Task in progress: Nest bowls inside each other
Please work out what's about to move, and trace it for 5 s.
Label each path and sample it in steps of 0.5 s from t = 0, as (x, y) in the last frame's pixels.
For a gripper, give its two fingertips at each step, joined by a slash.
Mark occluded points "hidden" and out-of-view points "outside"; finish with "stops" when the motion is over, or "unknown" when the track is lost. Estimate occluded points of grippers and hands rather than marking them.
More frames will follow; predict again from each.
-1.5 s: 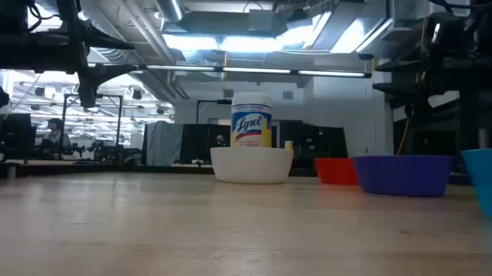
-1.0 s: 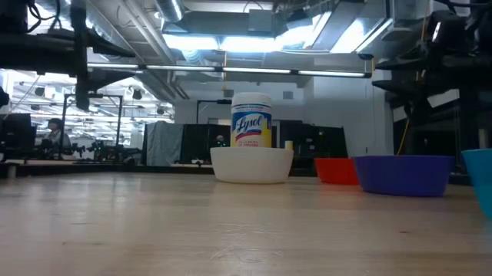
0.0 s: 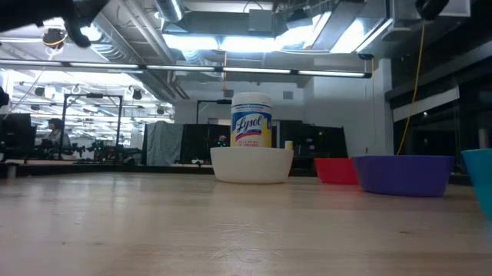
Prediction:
green bowl: hidden hidden hidden hidden hidden hidden hidden hidden hidden (291, 84) (255, 124)
robot's right gripper: outside (376, 37)/(377, 46) (361, 94)/(365, 95) (357, 126)/(361, 128) (364, 150)/(368, 150) (348, 148)/(352, 150) (349, 164)/(354, 165) (359, 168)/(359, 168) (338, 88)/(338, 88) (280, 65)/(280, 65) (250, 124)/(250, 124)

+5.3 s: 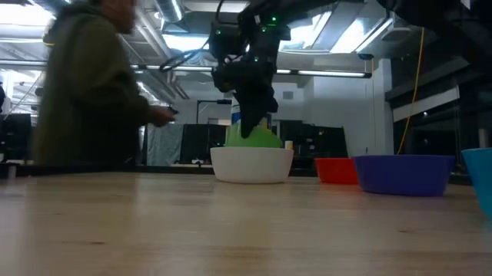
red bowl: (341, 171) (341, 171) (341, 171) (341, 171) (341, 171) (341, 171) (311, 142) (281, 114) (264, 124) (251, 143) (246, 146)
robot's right gripper: (246, 137)/(246, 137) (249, 147)/(249, 147) (240, 144)/(246, 147) (266, 102)/(268, 104) (328, 131)/(332, 135) (334, 155)/(338, 158) (343, 166)/(343, 166) (282, 96)/(282, 97) (259, 131)/(259, 131) (253, 142)/(253, 142) (252, 119)/(256, 126)

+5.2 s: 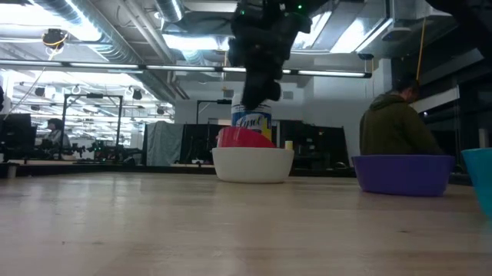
purple bowl: (403, 175) (403, 175) (403, 175) (403, 175) (403, 175) (403, 175) (403, 175) (403, 175) (403, 175) (384, 162) (336, 129)
robot's right gripper: (242, 105)/(245, 112) (236, 112)/(237, 117) (237, 139)/(239, 141) (246, 146)/(246, 147) (245, 154)/(248, 156) (236, 149)/(240, 152) (283, 125)/(283, 130) (359, 120)/(360, 128) (395, 132)/(396, 140) (393, 174)/(393, 178) (346, 145)/(346, 145)

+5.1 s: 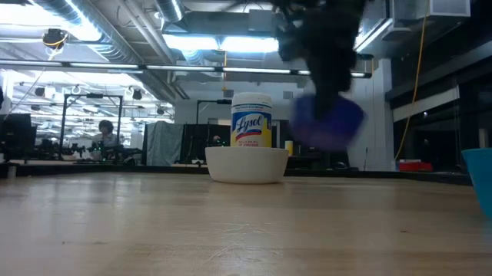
purple bowl: (327, 123) (272, 124) (252, 148) (250, 156) (248, 160) stops
teal bowl: (486, 181) (486, 181) (486, 181) (486, 181) (486, 181) (486, 181) (486, 181) (486, 181) (443, 170) (372, 151) (301, 132)
robot's right gripper: (318, 120)/(318, 120) (260, 123)/(260, 123) (245, 150)/(246, 150) (235, 147)/(244, 151) (231, 99)/(237, 109) (286, 87)/(286, 103) outside/(453, 44) outside outside (425, 140)/(425, 140) (282, 113)/(282, 113)

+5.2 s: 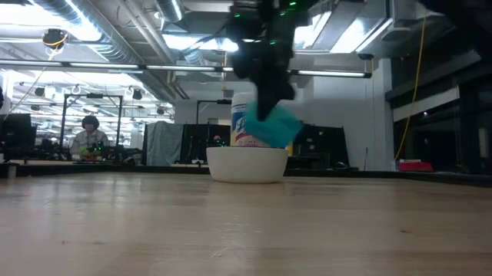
teal bowl: (273, 125) (265, 131) (258, 138) (251, 144) (248, 150) (246, 153) stops
robot's left gripper: outside outside outside outside outside outside outside (136, 13)/outside (139, 57)/(140, 50) (141, 73)/(141, 67) (136, 67)/(136, 60)
robot's right gripper: (263, 120)/(263, 120) (257, 143)/(257, 143) (244, 131)/(251, 139) (240, 136)/(240, 136) (239, 135)/(242, 138) (253, 132)/(260, 137) (290, 33)/(289, 46) (325, 20)/(320, 32) (338, 71)/(334, 77) (350, 86)/(345, 91) (360, 72)/(355, 78)

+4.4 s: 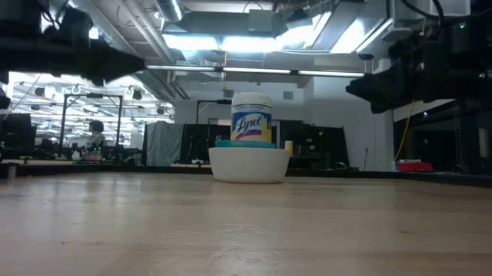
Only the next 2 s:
robot's left gripper: (141, 69)/(142, 64) (138, 66)/(137, 59) (133, 68)/(134, 61) (129, 63)/(131, 58) (129, 70)/(131, 63)
robot's right gripper: (348, 86)/(344, 91) (355, 76)/(350, 81) (376, 74)/(372, 80) (381, 79)/(376, 86) (387, 69)/(380, 77)

